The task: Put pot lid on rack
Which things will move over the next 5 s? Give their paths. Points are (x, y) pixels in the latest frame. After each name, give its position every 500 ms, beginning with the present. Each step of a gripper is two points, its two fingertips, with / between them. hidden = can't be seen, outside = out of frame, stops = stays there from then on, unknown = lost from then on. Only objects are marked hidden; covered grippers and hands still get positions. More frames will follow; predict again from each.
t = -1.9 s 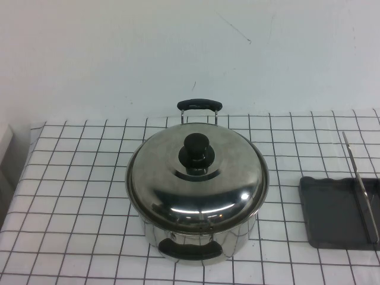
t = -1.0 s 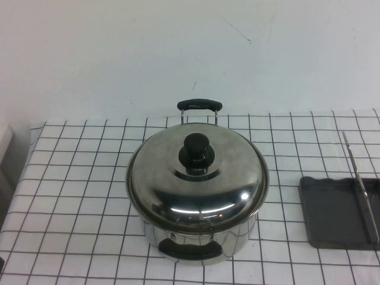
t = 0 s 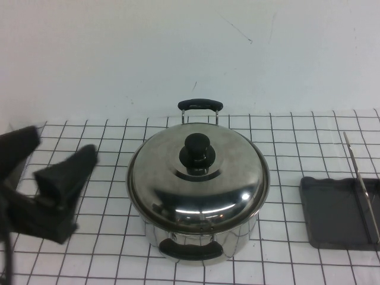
steel pot lid with black knob: (197, 177) (197, 177) (197, 177) (197, 177) (204, 152) (230, 127) (269, 126) (286, 151) (296, 122) (306, 94) (318, 114)
robot's left gripper: (41, 131)/(91, 145) (186, 127)/(223, 148) (204, 123)/(237, 142) (196, 120)/(230, 137) (206, 133)/(223, 141) (202, 58)/(222, 60) (241, 70)/(254, 68) (272, 103)/(285, 104) (285, 50)/(300, 48) (276, 37)/(289, 31) (274, 39)/(287, 35)
robot's right gripper: outside outside outside outside outside outside outside outside outside (334, 70)/(341, 79) (325, 71)/(332, 79)

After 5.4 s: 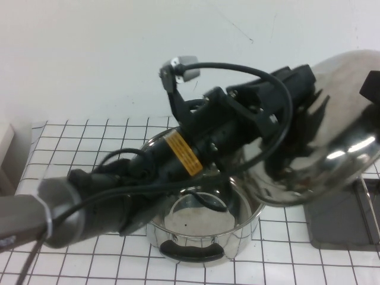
steel pot lid with black knob: (327, 129) (354, 109) (374, 105) (379, 130) (379, 156) (379, 169) (379, 169) (379, 172) stops
robot's left gripper: (297, 72)/(311, 70) (306, 84)/(325, 81) (239, 89)/(246, 90) (185, 106)/(185, 107) (186, 124)/(186, 124) (186, 131)/(186, 131) (186, 137)/(186, 137) (161, 126)/(161, 126) (63, 134)/(63, 134) outside (20, 250)/(20, 250)
robot's right gripper: (329, 67)/(337, 76) (334, 70)/(336, 71) (341, 77)/(345, 76) (346, 102)/(351, 101) (330, 123)/(334, 122) (327, 124)/(340, 120) (341, 124)/(356, 118) (351, 127)/(366, 120) outside outside outside

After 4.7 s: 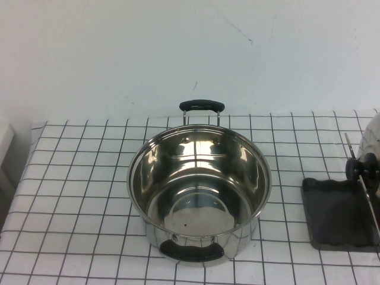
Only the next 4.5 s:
robot's left gripper: outside (42, 265)/(42, 265) outside outside outside outside outside (17, 249)/(17, 249) outside outside

